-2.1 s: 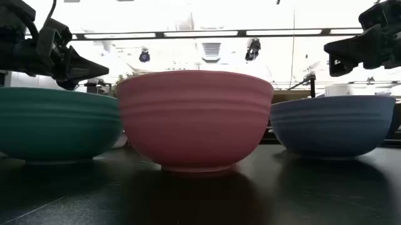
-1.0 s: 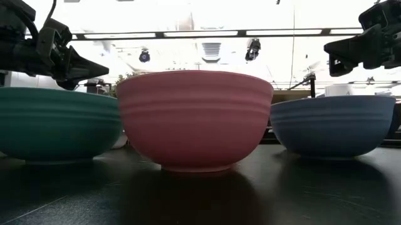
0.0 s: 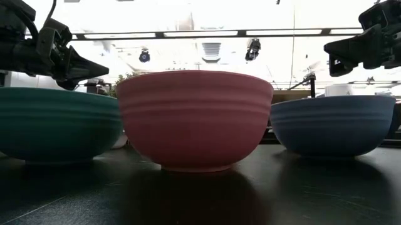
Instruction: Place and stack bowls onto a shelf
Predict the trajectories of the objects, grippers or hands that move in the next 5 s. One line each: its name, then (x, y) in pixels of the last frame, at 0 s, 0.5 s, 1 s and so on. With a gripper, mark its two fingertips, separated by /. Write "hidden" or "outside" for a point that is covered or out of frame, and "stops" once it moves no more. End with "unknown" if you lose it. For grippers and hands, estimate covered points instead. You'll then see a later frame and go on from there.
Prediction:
blue bowl: (332, 126) (332, 126) (332, 126) (332, 126) (332, 126) (332, 126) (332, 126) (332, 126) (319, 107) (296, 75) (273, 52)
left gripper: (109, 70)/(107, 72) (109, 70)/(107, 72) (109, 63)/(107, 66) (98, 14)/(95, 18) outside outside outside outside outside outside outside
right gripper: (324, 47)/(325, 51) (324, 47)/(325, 51) (323, 44)/(325, 48) (317, 9)/(318, 13) (317, 27)/(313, 28) (317, 46)/(309, 42) (310, 66)/(301, 61) (294, 88)/(290, 85) (283, 82)/(281, 80) (276, 58)/(275, 56) (268, 40)/(266, 39)

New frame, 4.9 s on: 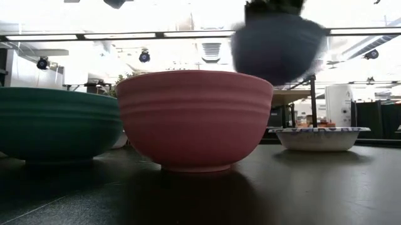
blue bowl: (278, 50) (254, 59) (230, 67) (206, 76) (203, 79) stops
right gripper: (271, 38)/(269, 36) (255, 49)/(254, 48) (240, 61)/(239, 60) (225, 73)/(223, 71) (223, 76)/(221, 74) (224, 69)/(217, 64) (240, 26)/(236, 17) (261, 35)/(258, 33) (296, 96)/(294, 93) (304, 114)/(302, 110) (313, 131)/(311, 127)

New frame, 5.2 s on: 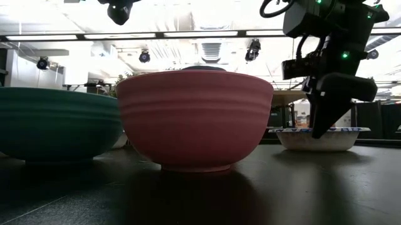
white paper bowl: (318, 139) (316, 138) (307, 121) (293, 95) (279, 68) (267, 67) (265, 78) (267, 84) stops
right gripper: (316, 138)/(314, 134) (314, 136)/(313, 133) (306, 118)/(305, 114) (293, 89)/(292, 85) (280, 59)/(280, 56) (267, 58)/(267, 55) (263, 72)/(263, 70) (263, 81)/(262, 79) (260, 84)/(259, 82) (257, 84)/(257, 82) (255, 82)/(254, 79)

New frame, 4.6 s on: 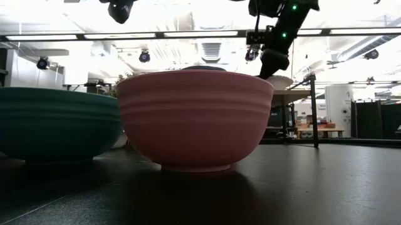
left gripper: outside outside outside outside outside outside (202, 83)/(192, 83) (198, 102)/(191, 105) (195, 112)/(189, 114) (193, 121)/(189, 122) (189, 126)/(188, 126)
right gripper: (257, 84)/(256, 82) (255, 81)/(254, 78) (257, 64)/(255, 61) (269, 35)/(268, 34) (285, 22)/(285, 26) (294, 14)/(294, 18) (299, 9)/(300, 13) stops

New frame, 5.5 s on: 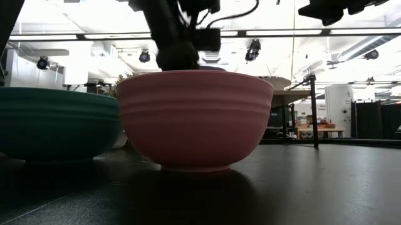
red-orange bowl: hidden hidden (204, 28) (204, 42) (203, 57) (203, 66) (202, 66) (202, 67) (202, 67) (202, 68) (202, 73)
left gripper: (188, 108)/(187, 108) (196, 59)/(194, 58) (202, 22)/(200, 21) (203, 38)/(201, 37) (205, 54)/(203, 53) (205, 58)/(203, 57) (205, 47)/(202, 45) (204, 39)/(201, 37) (204, 45)/(202, 45) (204, 52)/(202, 53) (201, 57)/(199, 58)
right gripper: (298, 10)/(299, 14) (298, 10)/(299, 14) (298, 10)/(299, 14) (298, 10)/(299, 14) (298, 10)/(299, 14) (298, 10)/(299, 14) (298, 10)/(299, 14) (298, 11)/(299, 15) (299, 16)/(299, 19) stops

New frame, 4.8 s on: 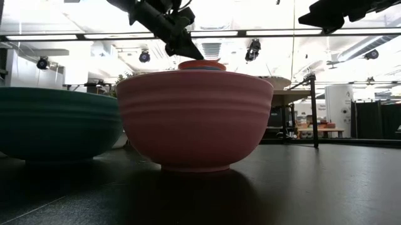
white paper bowl: (101, 137) (101, 137) (101, 137) (101, 137) (101, 137) (101, 137) (101, 137) (101, 133) (131, 101) (181, 54) (231, 6)
left gripper: (204, 59)/(202, 60) (196, 54)/(194, 56) (185, 64)/(183, 64) (150, 80)/(151, 81) (116, 97)/(119, 98) (99, 116)/(104, 117) (102, 133)/(105, 131) (99, 132)/(102, 130) outside outside outside
right gripper: (298, 19)/(299, 22) (298, 19)/(299, 22) (298, 18)/(298, 22) (297, 15)/(298, 19) (297, 12)/(297, 16) (296, 10)/(297, 14) (296, 10)/(296, 14) (295, 10)/(296, 14) outside outside outside

